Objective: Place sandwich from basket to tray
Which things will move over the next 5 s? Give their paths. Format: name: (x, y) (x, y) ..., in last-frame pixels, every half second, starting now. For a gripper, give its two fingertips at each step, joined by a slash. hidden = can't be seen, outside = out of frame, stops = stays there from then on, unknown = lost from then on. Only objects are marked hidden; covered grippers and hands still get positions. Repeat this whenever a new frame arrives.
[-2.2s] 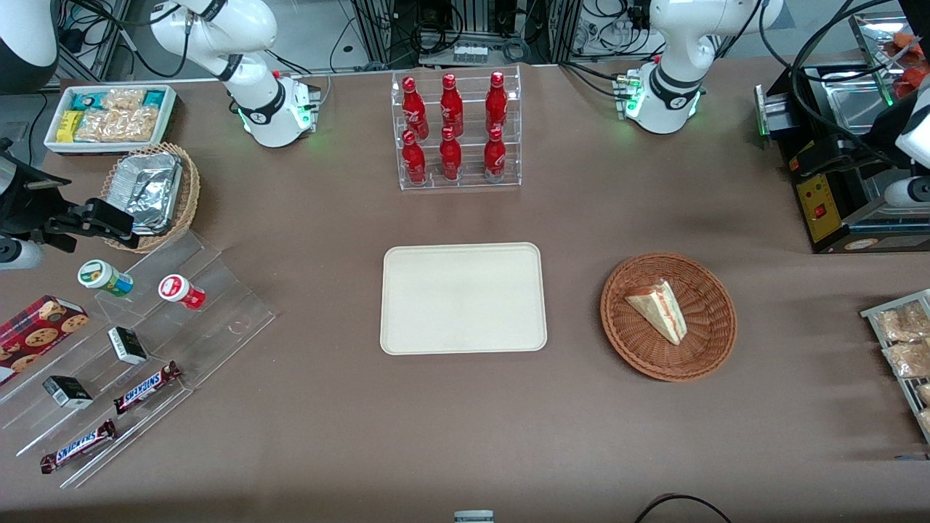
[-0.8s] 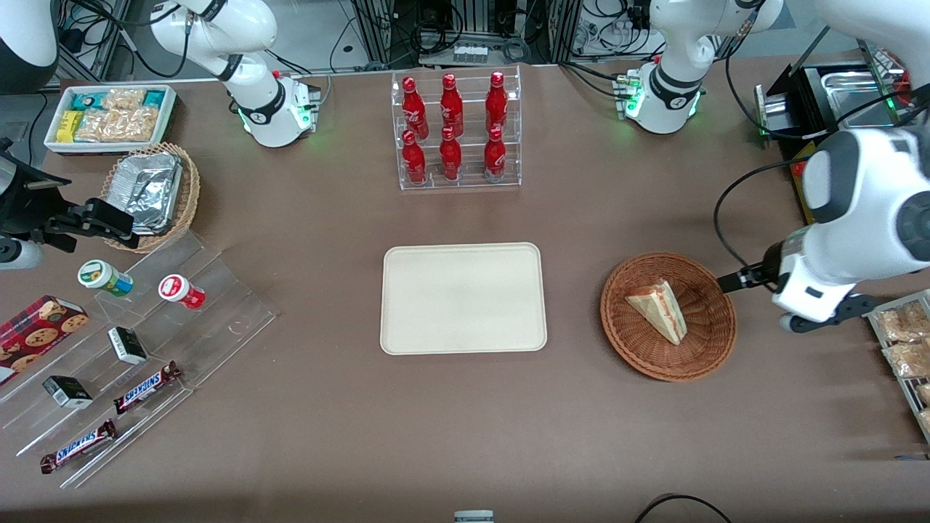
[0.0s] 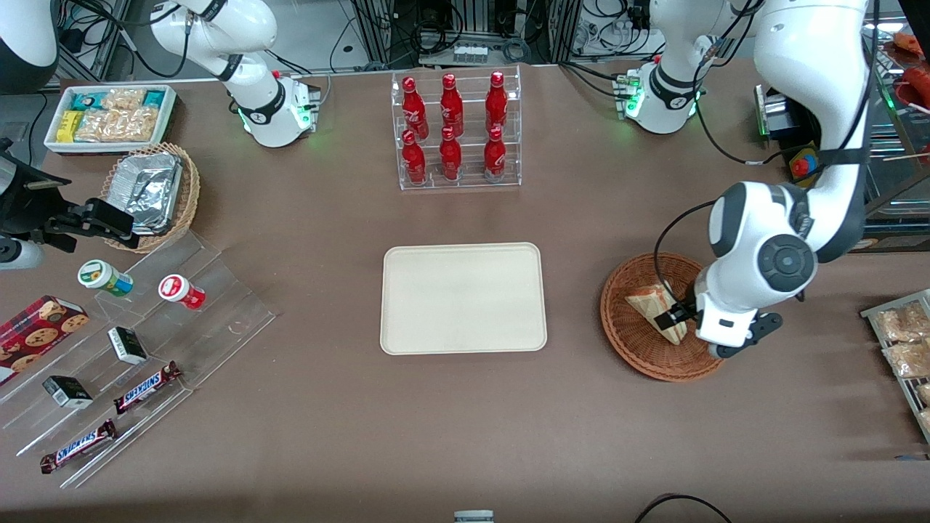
triangular sandwich: (660, 309) (660, 309) (660, 309) (660, 309) (660, 309) (660, 309) (660, 309) (656, 307) (632, 309) (607, 311) (581, 313)
gripper: (664, 320)/(700, 298) (656, 314)/(690, 291) (655, 309)/(688, 286) (652, 307)/(684, 284) (650, 306)/(681, 283) (647, 306)/(679, 283) (651, 305)/(671, 291) (658, 300)/(667, 293) (666, 298)/(672, 294) (635, 298)/(642, 294) (565, 297)/(573, 294)

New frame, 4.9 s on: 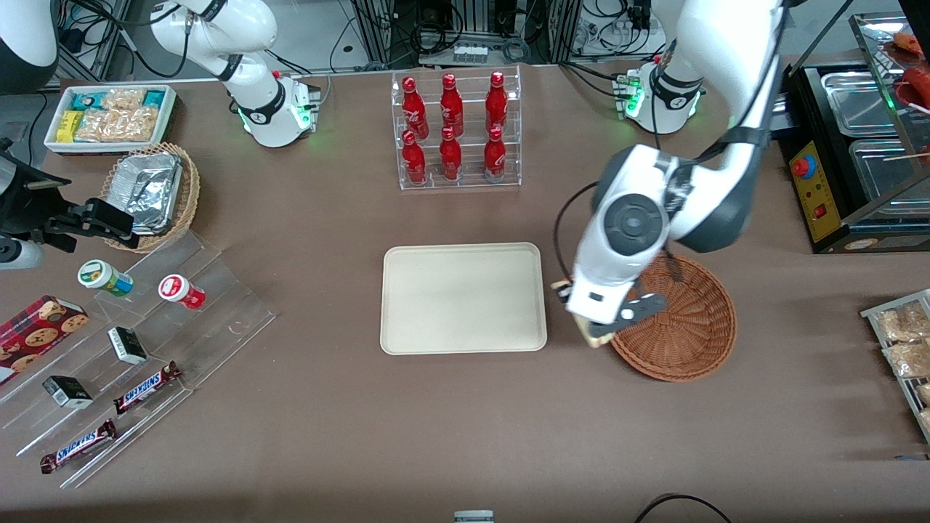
triangular sandwich: (587, 312) (550, 317) (513, 321) (494, 316) (488, 308) (486, 305) stops
gripper: (579, 295)/(587, 292) (525, 304)/(532, 302) (502, 307)/(509, 305) (492, 301)/(499, 300) (485, 294)/(492, 293) (483, 291)/(490, 290) (473, 292)/(498, 289) (471, 302)/(512, 295) (567, 313)/(612, 293) (700, 302)/(748, 276) (798, 273)/(852, 255)

